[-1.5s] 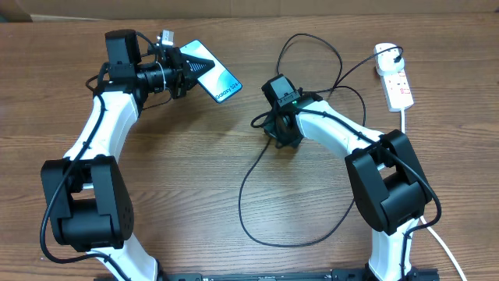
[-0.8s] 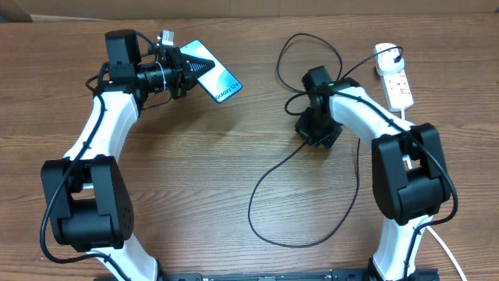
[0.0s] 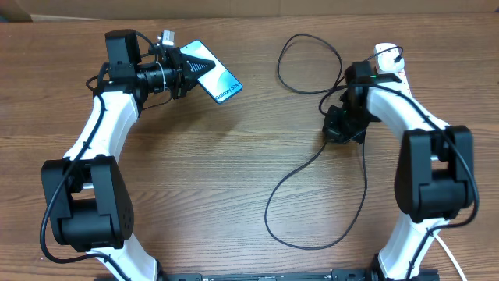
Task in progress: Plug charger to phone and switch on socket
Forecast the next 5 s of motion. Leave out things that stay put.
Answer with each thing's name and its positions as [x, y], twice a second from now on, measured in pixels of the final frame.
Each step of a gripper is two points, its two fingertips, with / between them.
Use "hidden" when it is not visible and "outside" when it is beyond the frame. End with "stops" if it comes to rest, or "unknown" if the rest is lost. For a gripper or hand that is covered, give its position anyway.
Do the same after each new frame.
blue Galaxy smartphone: [211, 71] [213, 71] [214, 72] [224, 72] [237, 75] [241, 78] [241, 86] [224, 84] [202, 77] [198, 77] [198, 78]
black charger cable plug: [328, 135] [316, 135] [303, 136] [286, 139] [268, 142] [263, 139] [256, 142] [254, 143] [254, 143] hidden hidden
robot's left gripper: [213, 66]/[213, 66] [213, 66]/[213, 66] [215, 67]/[215, 67] [226, 65]/[226, 65] [243, 68]/[243, 68] [244, 72]/[244, 72] [245, 83]/[245, 82] [234, 76]/[234, 76] [199, 69]/[199, 69] [200, 73]/[200, 73] [200, 73]/[200, 73]
robot's right gripper: [328, 139]/[328, 139] [314, 142]/[314, 142] [301, 143]/[301, 143] [285, 149]/[285, 149] [269, 157]/[269, 157] [267, 152]/[267, 152] [265, 148]/[265, 148] [268, 140]/[271, 141] [260, 142]/[278, 146] [253, 150]/[265, 152] [257, 148]/[261, 149]

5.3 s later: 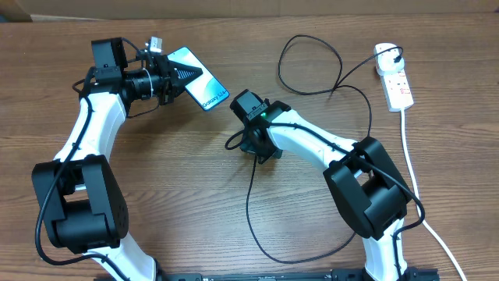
blue Galaxy smartphone: [198, 79] [198, 79] [199, 79] [222, 85] [234, 88] [240, 94] [244, 96] [247, 96] [250, 95] [255, 95] [257, 94]
robot's left gripper: [200, 73]/[200, 73] [200, 73]/[200, 73] [200, 73]/[200, 73] [226, 79]/[226, 79] [237, 82]/[237, 81] [248, 89]/[248, 89] [248, 90]/[248, 89] [251, 92]/[251, 92] [255, 91]/[255, 91] [261, 90]/[261, 90] [261, 90]/[261, 90]
robot's right gripper: [260, 149]/[260, 149] [270, 138]/[270, 138] [262, 133]/[262, 133] [260, 145]/[260, 145] [262, 144]/[262, 144] stops

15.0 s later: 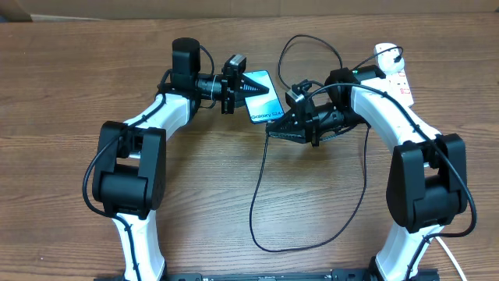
blue Galaxy smartphone: [263, 97] [263, 98] [263, 98] [263, 99] [256, 88] [251, 71] [264, 68] [265, 66] stops
black charger cable plug: [268, 126] [269, 128] [270, 131] [271, 133] [276, 131] [282, 128] [282, 129] [278, 125] [276, 120] [274, 111] [274, 109]
robot's left gripper: [268, 93]/[268, 93] [269, 95]/[269, 94] [269, 95]/[269, 95] [268, 95]/[268, 95] [266, 90]/[266, 90] [252, 55]/[252, 55] [268, 60]/[268, 60] [273, 62]/[273, 62] [269, 60]/[269, 59] stops
robot's right gripper: [269, 134]/[269, 134] [270, 136]/[270, 136] [271, 138]/[271, 138] [271, 140]/[271, 140] [281, 135]/[281, 135] [284, 140]/[284, 140] [285, 136]/[285, 136] [277, 140]/[277, 140] [278, 128]/[278, 128] [275, 119]/[275, 119] [274, 117]/[274, 117]

